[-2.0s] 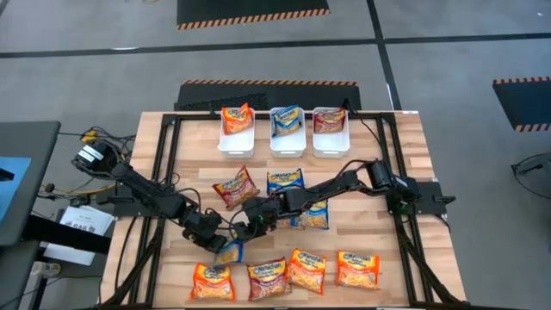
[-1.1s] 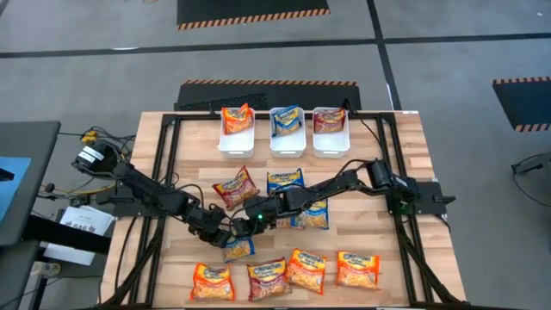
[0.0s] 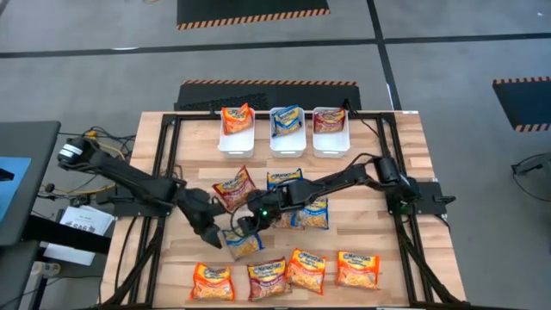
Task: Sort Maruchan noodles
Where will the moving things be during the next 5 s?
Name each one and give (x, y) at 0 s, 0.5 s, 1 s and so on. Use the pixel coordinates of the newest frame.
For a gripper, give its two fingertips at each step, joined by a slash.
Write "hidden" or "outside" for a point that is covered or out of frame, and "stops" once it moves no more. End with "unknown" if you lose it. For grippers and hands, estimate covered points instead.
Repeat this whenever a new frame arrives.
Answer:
blue noodle packet: (244, 244) (250, 193) (266, 136) (284, 99) (284, 111) (284, 121) (287, 125) (289, 128) stops
robot's left gripper: (220, 246)/(222, 248) (225, 210)/(224, 212) (223, 173)/(222, 175) (222, 161)/(222, 163) (221, 155)/(222, 156) (220, 151)/(221, 152) (220, 152)/(221, 153) (220, 152)/(221, 153) (220, 154)/(222, 155) (217, 144)/(220, 147) (223, 156)/(223, 161)
robot's right gripper: (243, 233)/(247, 231) (248, 196)/(251, 194) (274, 129)/(277, 126) (292, 94)/(294, 90) (290, 115)/(291, 111) (286, 122)/(287, 118) (286, 120)/(288, 115) (291, 122)/(295, 113) (288, 106)/(293, 97) (285, 100)/(289, 90) (295, 145)/(299, 135)

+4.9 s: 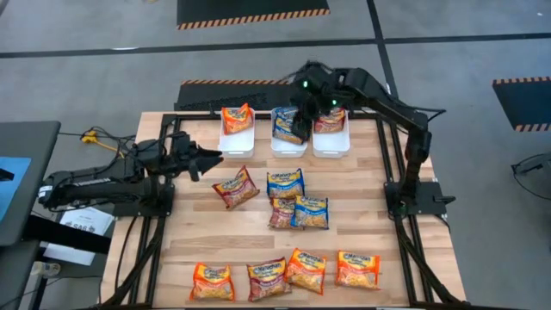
orange noodle packet: (307, 270) (307, 270) (307, 270) (307, 270) (307, 270) (307, 270) (307, 270) (307, 270) (307, 270) (305, 265) (300, 258)
robot's left gripper: (222, 153)/(223, 158) (224, 162)/(224, 168) (223, 170)/(223, 176) (223, 172)/(223, 177) (223, 172)/(223, 176) (222, 170)/(224, 173) (222, 170)/(224, 173) (222, 172)/(223, 175) (221, 176)/(222, 180) (220, 177)/(222, 181) (220, 181)/(221, 184)
robot's right gripper: (290, 129)/(294, 119) (306, 200)/(309, 190) (326, 234)/(330, 221) (344, 247)/(345, 237) (344, 230)/(346, 223) (325, 233)/(324, 225) (322, 256)/(321, 245) (314, 264)/(315, 252) (314, 269)/(316, 258) (315, 263)/(315, 263) (307, 262)/(307, 262)

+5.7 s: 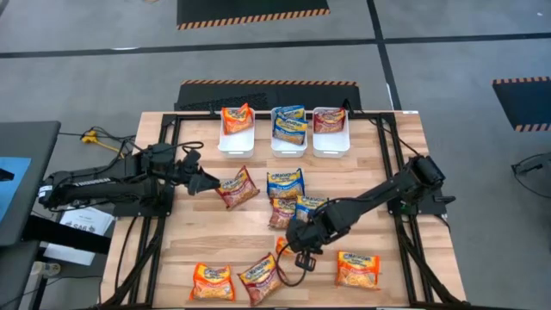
orange noodle packet: (294, 248) (281, 238) (263, 223) (252, 194) (254, 188) (257, 186) (258, 182) (259, 177) (260, 172) (251, 154) (239, 133)
robot's left gripper: (220, 181)/(221, 185) (222, 180)/(221, 185) (224, 177)/(221, 186) (231, 177)/(228, 187) (240, 177)/(237, 188) (250, 181)/(246, 191) (255, 182)/(251, 192) (255, 184)/(254, 187) (255, 174)/(255, 175) (245, 133)/(245, 133) (226, 120)/(226, 120)
robot's right gripper: (301, 247)/(301, 247) (292, 241)/(292, 241) (275, 222)/(275, 222) (263, 195)/(263, 195) (263, 188)/(263, 188) (265, 186)/(265, 186) (264, 185)/(264, 185) (264, 184)/(264, 183) (268, 169)/(270, 162) (292, 130)/(294, 122) (304, 119)/(307, 111)

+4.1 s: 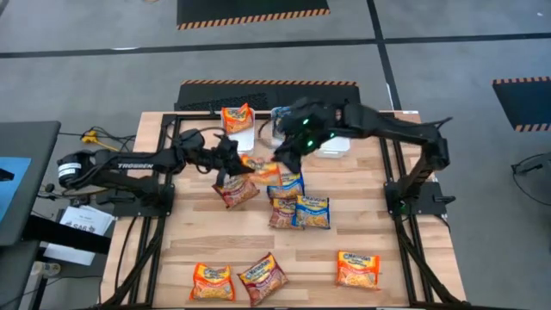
orange noodle packet: (260, 171) (248, 150) (236, 129) (238, 120) (241, 122) stops
robot's left gripper: (255, 168)/(255, 168) (241, 126)/(241, 126) (225, 119)/(225, 119) (234, 120)/(234, 120) (236, 122)/(238, 123) (235, 129)/(239, 131) (236, 127)/(239, 129) (232, 128)/(235, 129) (231, 112)/(234, 113) (229, 105)/(232, 105) (239, 89)/(238, 89)
robot's right gripper: (272, 161)/(275, 154) (297, 126)/(299, 119) (305, 117)/(308, 109) (306, 111)/(310, 104) stops

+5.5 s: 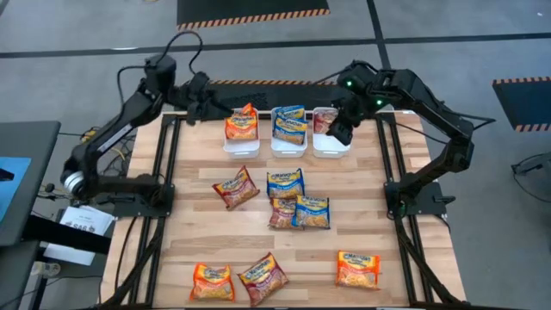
blue noodle packet: (312, 213) (312, 213) (312, 213) (312, 213) (312, 213) (312, 213) (312, 213) (312, 214) (314, 214) (315, 208) (309, 183)
robot's left gripper: (233, 110)/(230, 113) (222, 141)/(221, 146) (220, 162)/(218, 168) (216, 172)/(215, 178) (219, 162)/(219, 168) (219, 157)/(220, 163) stops
robot's right gripper: (326, 136)/(329, 129) (329, 175)/(332, 169) (310, 200)/(313, 192) (306, 203)/(309, 192) (313, 189)/(312, 179) (317, 190)/(315, 183) (313, 199)/(311, 191) (311, 206)/(310, 198) (312, 210)/(311, 206) (314, 204)/(314, 204) (315, 181)/(315, 181)

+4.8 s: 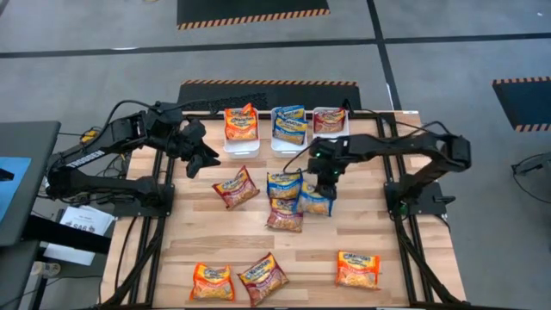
blue noodle packet: (315, 200) (300, 158) (284, 118) (287, 127) (289, 137) stops
robot's left gripper: (219, 156)/(220, 162) (218, 147)/(221, 154) (216, 143)/(220, 148) stops
robot's right gripper: (315, 192)/(315, 192) (306, 152)/(306, 152) (289, 112)/(289, 112) (291, 125)/(291, 125) (293, 133)/(293, 133) (292, 124)/(292, 123) (293, 125)/(293, 122) (296, 124)/(295, 118) (280, 144)/(279, 138) (272, 141)/(271, 135) (277, 141)/(277, 135)

